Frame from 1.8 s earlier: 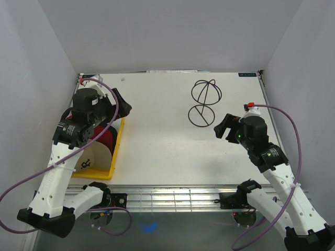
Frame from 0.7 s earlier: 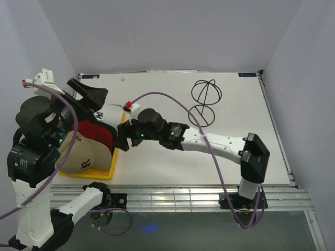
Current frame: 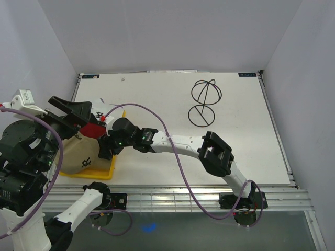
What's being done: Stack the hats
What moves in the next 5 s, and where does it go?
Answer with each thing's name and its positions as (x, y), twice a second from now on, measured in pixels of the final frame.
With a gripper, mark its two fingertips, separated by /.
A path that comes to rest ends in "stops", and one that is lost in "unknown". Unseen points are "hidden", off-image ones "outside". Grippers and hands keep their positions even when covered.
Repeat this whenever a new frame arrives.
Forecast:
tan baseball cap: (84, 153) (84, 153) (84, 154) (84, 154) (83, 155) (81, 157) (77, 149) (76, 128) (115, 79) (182, 58) (204, 66)
robot's left gripper: (74, 113)/(89, 101) (77, 115)/(92, 103) (78, 116)/(93, 105) (79, 117)/(95, 105) (80, 118)/(96, 107) (80, 119)/(96, 108) (79, 115)/(94, 106) (79, 100)/(93, 90) (77, 67)/(91, 56) (99, 63)/(113, 53) (103, 67)/(116, 59)
robot's right gripper: (99, 156)/(107, 149) (98, 154)/(107, 146) (99, 152)/(107, 144) (99, 153)/(108, 145) (103, 160)/(109, 155) (100, 160)/(100, 160) (97, 152)/(97, 152) (94, 134)/(94, 134) (126, 97)/(126, 97) (200, 66)/(200, 66) (214, 84)/(214, 84)

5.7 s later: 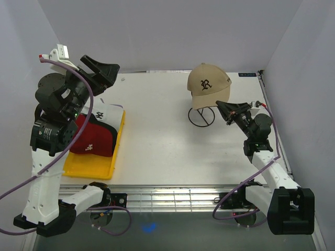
tan baseball cap: (209, 85) (208, 94) (209, 98) (209, 101) (208, 100) stops
robot's left gripper: (104, 73)/(118, 65) (105, 76)/(119, 68) (105, 78)/(119, 70) (105, 81)/(119, 73) (105, 82)/(119, 74) (105, 83)/(119, 75) (97, 104)/(111, 93) (88, 124)/(102, 112) (83, 116)/(96, 103) (84, 117)/(99, 106) (83, 118)/(98, 107)
robot's right gripper: (217, 102)/(217, 102) (217, 110)/(217, 110) (218, 117)/(218, 117) (220, 116)/(216, 122) (219, 120)/(215, 129) (218, 119)/(216, 128) (216, 105)/(220, 111) (148, 121)/(155, 120) (109, 131)/(114, 128) (105, 138)/(110, 136) (104, 139)/(109, 137)

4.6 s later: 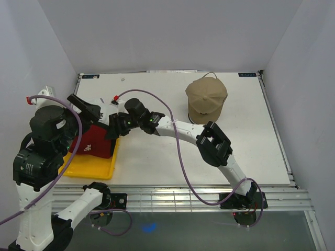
red baseball cap: (87, 138) (86, 138) (86, 138) (87, 138) (86, 138) (82, 136) (76, 129) (76, 112) (109, 75) (190, 55) (210, 72)
black baseball cap: (93, 134) (92, 135) (92, 135) (92, 135) (91, 136) (91, 138) (91, 139) stops
robot's left gripper: (84, 117)/(98, 106) (83, 118)/(98, 107) (83, 119)/(98, 108) (83, 120)/(98, 109) (83, 120)/(98, 109) (79, 118)/(94, 107) (71, 115)/(86, 103) (66, 113)/(81, 101) (62, 106)/(77, 94) (73, 102)/(87, 90) (82, 99)/(95, 89)
robot's right gripper: (105, 138)/(110, 136) (104, 139)/(109, 137) (107, 142)/(113, 140) (105, 143)/(111, 141) (102, 143)/(105, 142) (99, 141)/(99, 141) (93, 130)/(93, 130) (95, 117)/(95, 117) (128, 81)/(128, 81) (200, 71)/(200, 71) (217, 92)/(217, 92)

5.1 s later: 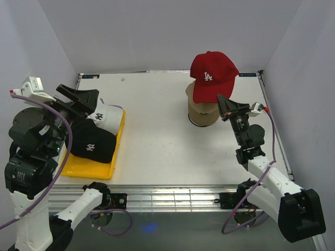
red baseball cap: (214, 76) (211, 83) (207, 91) (206, 98) (208, 99) (209, 100) (210, 102) (211, 104) stops
robot's left gripper: (83, 99)/(97, 89) (86, 99)/(100, 89) (88, 101)/(101, 91) (89, 102)/(103, 93) (90, 104)/(104, 94) (90, 105)/(104, 96) (90, 106)/(104, 97) (90, 106)/(103, 97) (89, 108)/(103, 98) (90, 109)/(103, 99) (90, 111)/(105, 101)
robot's right gripper: (218, 95)/(218, 95) (216, 101)/(216, 101) (212, 109)/(212, 109) (213, 117)/(213, 117) (216, 117)/(216, 117) (218, 119)/(218, 119) (221, 121)/(221, 122) (221, 125)/(221, 126) (220, 130)/(219, 135) (221, 131)/(220, 138) (222, 136)/(223, 143)

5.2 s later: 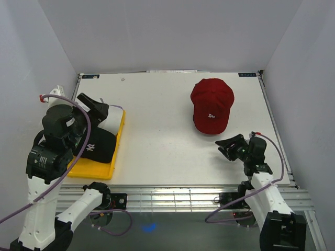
robot's left gripper: (93, 115)/(107, 104) (96, 114)/(110, 103) (88, 104)/(102, 93) (82, 102)/(97, 92) (82, 104)/(97, 94) (82, 105)/(97, 95) (81, 106)/(96, 96) stops
robot's right gripper: (215, 142)/(218, 147) (166, 141)/(172, 143) (120, 130)/(126, 130) (111, 140)/(118, 139) (109, 140)/(116, 140) (110, 142)/(117, 142) (108, 141)/(115, 141) (106, 142)/(112, 143) (104, 142)/(108, 143) (103, 143)/(107, 145) (104, 144)/(105, 145)

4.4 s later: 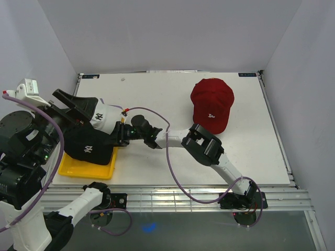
black baseball cap: (88, 143) (86, 143) (84, 143) (81, 139) (79, 125) (115, 96) (184, 67) (213, 77) (216, 87) (215, 93) (214, 97)
robot's left gripper: (80, 107)/(96, 97) (80, 107)/(95, 98) (79, 107)/(95, 98) (78, 108)/(93, 98) (72, 107)/(88, 97) (70, 103)/(86, 93) (75, 100)/(91, 90) (82, 100)/(98, 91) (83, 101)/(99, 93) stops
robot's right gripper: (104, 144)/(108, 145) (103, 144)/(105, 145) (102, 143)/(102, 143) (100, 141)/(100, 141) (97, 127)/(97, 127) (125, 101)/(125, 101) (197, 84)/(197, 84) (223, 95)/(223, 95) (222, 105)/(222, 105) (222, 112)/(222, 112) (222, 116)/(222, 116)

